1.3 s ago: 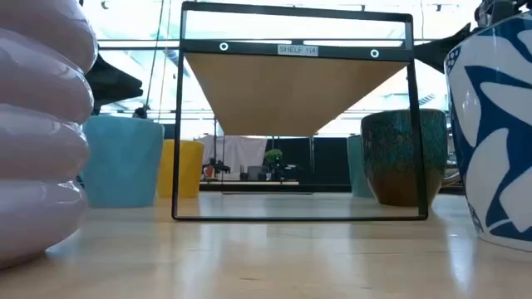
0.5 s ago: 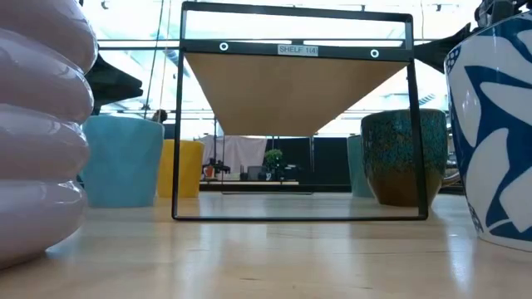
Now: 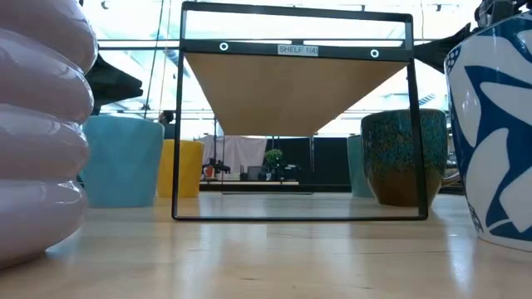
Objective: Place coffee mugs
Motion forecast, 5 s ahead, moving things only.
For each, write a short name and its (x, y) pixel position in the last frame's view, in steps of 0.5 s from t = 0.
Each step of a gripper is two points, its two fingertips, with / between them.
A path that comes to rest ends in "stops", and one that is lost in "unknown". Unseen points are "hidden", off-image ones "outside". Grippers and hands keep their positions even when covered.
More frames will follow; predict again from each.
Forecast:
robot's left gripper: (143, 91)/(142, 83) (143, 91)/(142, 83) (143, 91)/(144, 78) (136, 13)/outside (155, 9)/outside (184, 14)/outside (174, 39)/(179, 28) (180, 81)/(190, 63) (195, 71)/(197, 60) (187, 88)/(195, 76) (178, 113)/(179, 108)
robot's right gripper: (409, 52)/(409, 52) (409, 52)/(409, 52) (409, 51)/(409, 52) (409, 52)/(409, 53) (437, 13)/(437, 14) (425, 7)/(425, 9) outside outside outside outside outside

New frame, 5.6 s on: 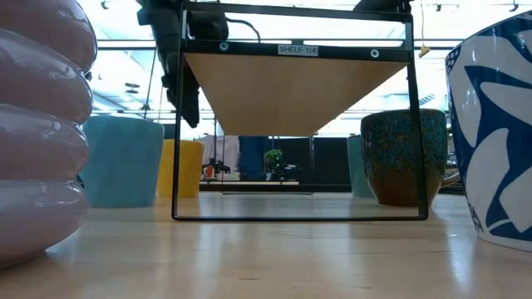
yellow mug: (180, 169) (180, 169) (180, 169) (171, 169) (191, 119) (216, 83) (229, 85) hidden hidden hidden hidden
robot's left gripper: (195, 126)/(196, 122) (189, 143)/(191, 141) (181, 152)/(182, 151) (175, 154)/(175, 154) (194, 96)/(194, 95) (222, 62)/(222, 61) (232, 81)/(231, 81) (237, 82)/(236, 80) (240, 81)/(241, 78) (245, 72)/(246, 68) (258, 28)/(261, 18)
robot's right gripper: (353, 14)/(353, 15) (353, 15)/(354, 16) (352, 10)/(352, 11) (351, 9)/(351, 10) (349, 9)/(350, 10) (349, 10)/(349, 11) (347, 4)/(348, 5) (347, 4)/(347, 5) (347, 4)/(347, 5) (348, 9)/(349, 10) (350, 63)/(351, 65)

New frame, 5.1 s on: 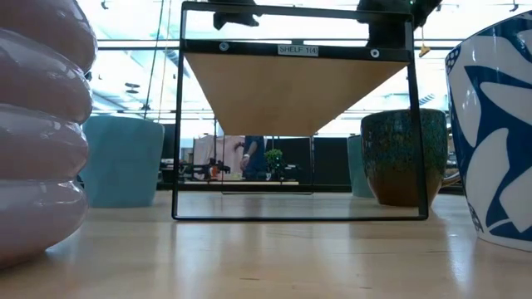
teal green mug: (370, 166) (370, 166) (370, 166) (372, 166) (373, 166) (374, 164) (367, 139) (348, 90) hidden hidden hidden
robot's left gripper: (258, 22)/(261, 11) (247, 7)/outside (234, 5)/outside (232, 2)/outside (232, 4)/outside stops
robot's right gripper: (355, 71)/(355, 74) (367, 107)/(367, 112) (370, 134)/(368, 136) (372, 118)/(370, 120) (381, 147)/(378, 148) (380, 157)/(379, 157) (376, 136)/(375, 136) (343, 78)/(343, 78) (312, 70)/(312, 72) (304, 74)/(304, 75) (299, 75)/(299, 76)

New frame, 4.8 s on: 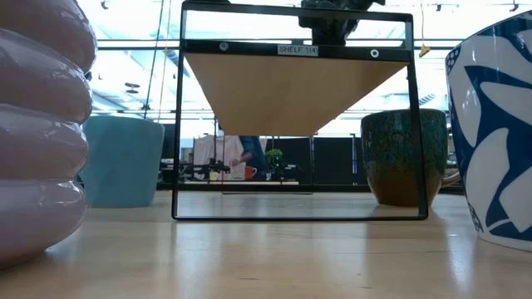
robot's left gripper: (232, 7)/outside (232, 8)/outside (231, 8)/outside (231, 8)/outside (231, 8)/outside (231, 8)/outside (229, 10)/outside (228, 35)/(231, 27) (211, 58)/(215, 54) (206, 78)/(207, 73) (201, 108)/(204, 106)
robot's right gripper: (302, 69)/(302, 70) (297, 79)/(297, 80) (297, 77)/(297, 78) (294, 75)/(294, 77) (293, 74)/(293, 77) (289, 74)/(288, 77) (290, 76)/(290, 78) (289, 61)/(289, 63) (311, 61)/(310, 63) (330, 25)/(330, 29) (339, 10)/(340, 15)

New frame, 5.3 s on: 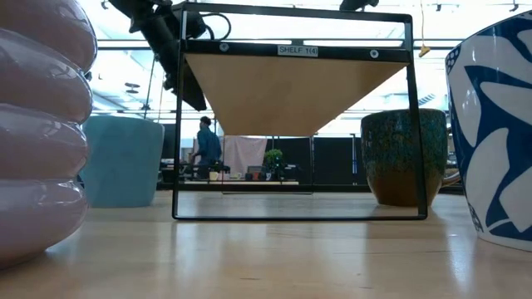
speckled green and brown mug: (405, 157) (405, 157) (405, 157) (405, 157) (405, 157) (405, 157) (405, 157) (405, 157) (409, 156) (415, 154) (431, 147)
robot's left gripper: (202, 108)/(206, 107) (211, 103)/(216, 101) (207, 103)/(212, 101) (213, 52)/(217, 47) (219, 12)/outside outside (208, 9)/outside (197, 38)/(195, 24) (190, 44)/(189, 31) stops
robot's right gripper: (339, 11)/(340, 15) (339, 11)/(339, 15) (340, 12)/(341, 16) (349, 5)/(348, 11) outside outside/(361, 4) (413, 32)/(405, 42) (426, 85)/(416, 92) (444, 128)/(432, 132) (445, 147)/(435, 149) (451, 138)/(447, 140)

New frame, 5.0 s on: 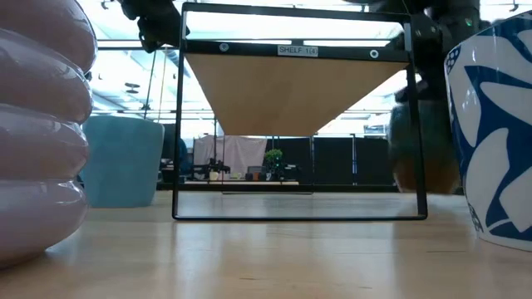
speckled green and brown mug: (431, 147) (389, 86) (349, 53) (321, 53) (316, 55) (317, 58) (318, 61) (318, 61) (318, 68) (318, 69) hidden
robot's right gripper: (451, 138)/(447, 140) (403, 85)/(401, 87) (346, 47)/(344, 48) (319, 46)/(318, 48) (315, 52)/(313, 54) (320, 69)/(318, 70) (317, 69)/(314, 71) (318, 69)/(312, 72) (318, 65)/(312, 67) (318, 66)/(311, 68) (318, 60)/(312, 62)

